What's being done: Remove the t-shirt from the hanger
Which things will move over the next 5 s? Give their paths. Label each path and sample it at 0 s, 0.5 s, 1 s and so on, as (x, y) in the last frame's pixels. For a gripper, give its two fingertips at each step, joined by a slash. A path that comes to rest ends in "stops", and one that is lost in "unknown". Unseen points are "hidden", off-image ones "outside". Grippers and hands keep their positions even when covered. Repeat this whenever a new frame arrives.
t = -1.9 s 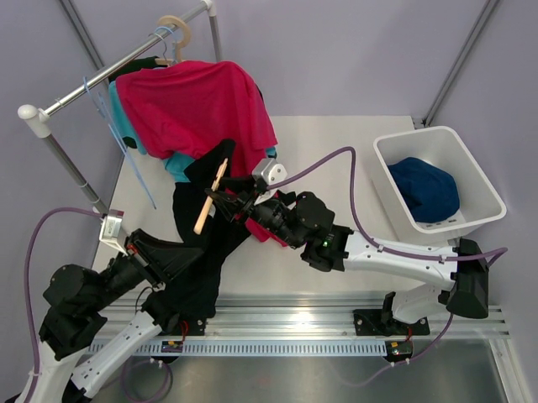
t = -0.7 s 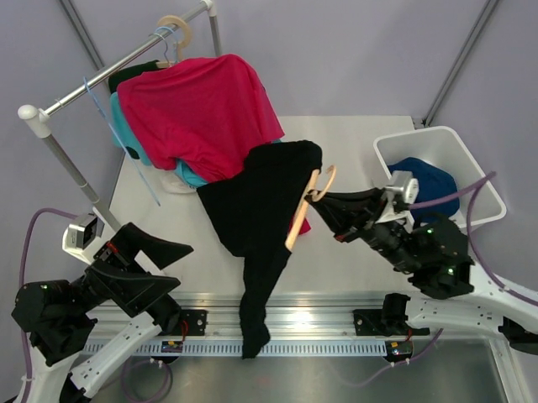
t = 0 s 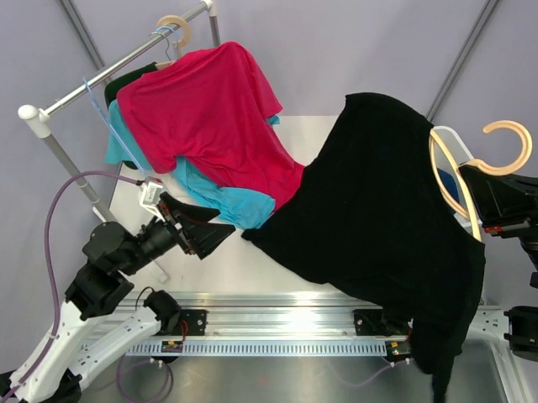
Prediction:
black t-shirt: (382, 222) (364, 257) (345, 284) (340, 292) (337, 300) (332, 301) (328, 281) (317, 271) (316, 264) (317, 256) (321, 247)
beige plastic hanger: (450, 186) (388, 211) (346, 249) (335, 259) (327, 266) (323, 265) (317, 242) (308, 227) (308, 221) (318, 215) (337, 206)
robot's left gripper: (220, 211)/(235, 225) (234, 201)/(252, 220) (252, 172)/(256, 217) (289, 213)/(277, 250) (297, 248)/(291, 259) (298, 249)/(296, 254) (290, 231)/(291, 235) (282, 220)/(284, 224) (282, 216)/(284, 219) (285, 213)/(287, 217) (269, 221)/(274, 252)
robot's right gripper: (463, 160)/(463, 160) (390, 182)/(390, 182) (338, 236)/(338, 236) (329, 240)/(329, 240) (322, 247)/(322, 247) (331, 249)/(336, 224) (303, 219)/(321, 198) (293, 202)/(313, 191) (303, 196)/(320, 188) (306, 187)/(307, 187) (334, 179)/(334, 179)

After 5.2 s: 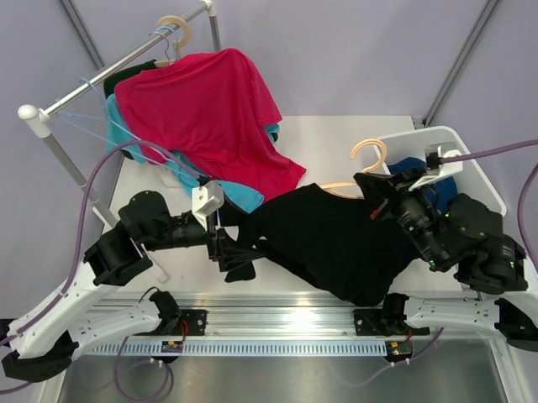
black t-shirt: (332, 242) (350, 237) (367, 240) (359, 260) (339, 267) (335, 265) (332, 259) (327, 261) (325, 264) (326, 259) (327, 236)
beige plastic hanger: (357, 198) (392, 191) (416, 183) (353, 197) (295, 228) (278, 235) (259, 222) (245, 218) (224, 203) (220, 209) (224, 214)
robot's left gripper: (260, 222)/(266, 252) (251, 218)/(251, 219) (252, 216)/(252, 217) (233, 191)/(255, 219) (285, 208)/(294, 233) (288, 223)/(289, 225) (266, 206)/(268, 208) (243, 202)/(244, 203) (207, 193)/(209, 194) (203, 198)/(205, 199) (205, 204)/(207, 205)
robot's right gripper: (358, 173)/(358, 173) (407, 167)/(407, 167) (451, 172)/(451, 172) (347, 183)/(347, 183) (297, 206)/(297, 206) (288, 210)/(288, 209) (303, 213)/(330, 197) (321, 223)/(353, 218) (317, 242)/(348, 242) (301, 253)/(325, 252) (321, 227)/(322, 227)

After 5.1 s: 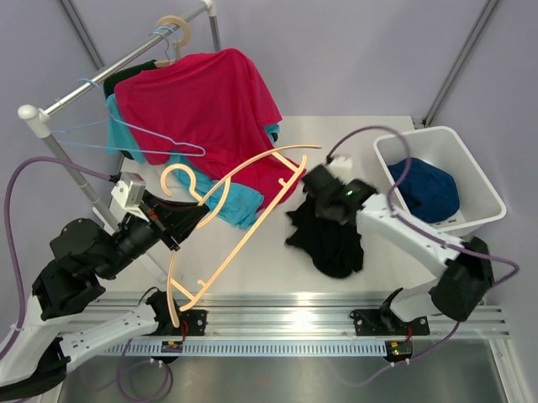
black t-shirt: (328, 231) (410, 129) (442, 145) (428, 179) stops
beige plastic hanger: (225, 215) (234, 237) (232, 253) (235, 257) (235, 256) (244, 265) (249, 275) (251, 283) (254, 283) (254, 282) (252, 273)
robot's left gripper: (207, 205)/(209, 206) (214, 228)/(215, 230) (217, 241)/(218, 243) (220, 241)/(221, 243) (221, 241)/(222, 244) (236, 248)/(237, 250) (246, 259)/(246, 261) (247, 265)/(247, 268) (251, 265)/(251, 268) (252, 265)/(252, 268) (248, 260)/(249, 262)
robot's right gripper: (328, 208)/(329, 208) (438, 96)/(440, 97) (445, 138)/(446, 138) (417, 174)/(419, 176) (409, 116)/(434, 137) (321, 170)/(338, 162) (282, 256)/(288, 240) (280, 255)/(290, 238) (285, 256)/(296, 239) (293, 281)/(293, 271) (288, 277)/(288, 275)

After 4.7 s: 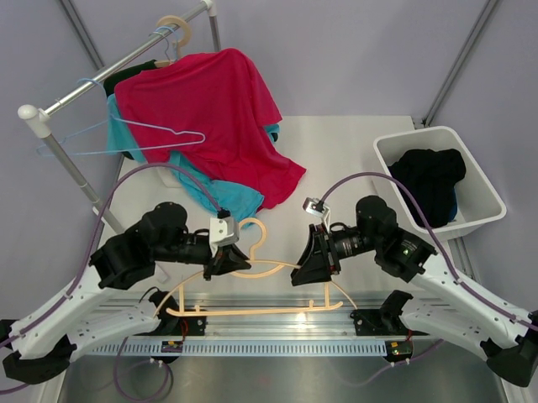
beige plastic hanger: (254, 280) (251, 267) (264, 251) (272, 203) (268, 152) (252, 130) (245, 133) (247, 138) (249, 141) (257, 144) (263, 129)
robot's left gripper: (251, 263)/(251, 265) (250, 241)/(253, 266) (242, 204)/(258, 237) (193, 176)/(224, 188) (170, 194)/(197, 202) (171, 186)/(195, 197) (229, 163)/(251, 167) (260, 155)/(278, 155) (273, 151)/(289, 147) (287, 151)/(293, 149) (278, 154)/(280, 153)
robot's right gripper: (292, 282)/(291, 276) (286, 271)/(287, 268) (294, 256)/(296, 253) (305, 219)/(307, 217) (294, 166)/(299, 163) (271, 140)/(275, 137) (273, 156)/(277, 152) (275, 164)/(279, 161) (279, 165)/(283, 161) (279, 166)/(282, 162) (273, 171)/(280, 163)

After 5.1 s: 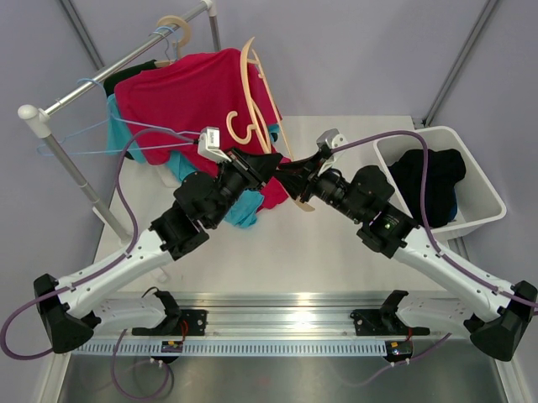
beige plastic hanger: (264, 126) (254, 132) (213, 127) (172, 123) (158, 119) (153, 120) (150, 119) (143, 115) (139, 118) (141, 117) (143, 120)
robot's left gripper: (277, 154)/(280, 154) (265, 156)/(268, 156) (211, 155)/(215, 153) (176, 121)/(179, 119) (165, 114)/(168, 111) (160, 118)/(163, 115) (161, 117)/(164, 115) (151, 103)/(153, 100) (145, 112)/(148, 109) (147, 123)/(165, 98) (144, 132)/(168, 106)
robot's right gripper: (273, 171)/(280, 164) (284, 190)/(299, 172) (304, 207)/(322, 181) (300, 213)/(318, 189) (305, 219)/(322, 194) (300, 221)/(317, 198) (307, 221)/(324, 198) (307, 222)/(324, 199) (313, 224)/(329, 200) stops

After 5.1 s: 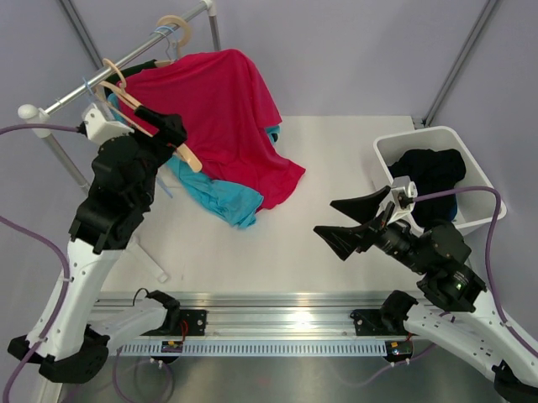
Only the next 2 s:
robot's left gripper: (151, 138)/(176, 114) (204, 173)/(235, 165) (255, 193)/(284, 207) (247, 206)/(272, 226) (242, 206)/(267, 225)
robot's right gripper: (315, 225)/(331, 201) (306, 209)/(328, 195) (322, 194)/(350, 197) (317, 207)/(346, 209) (319, 205)/(346, 206)

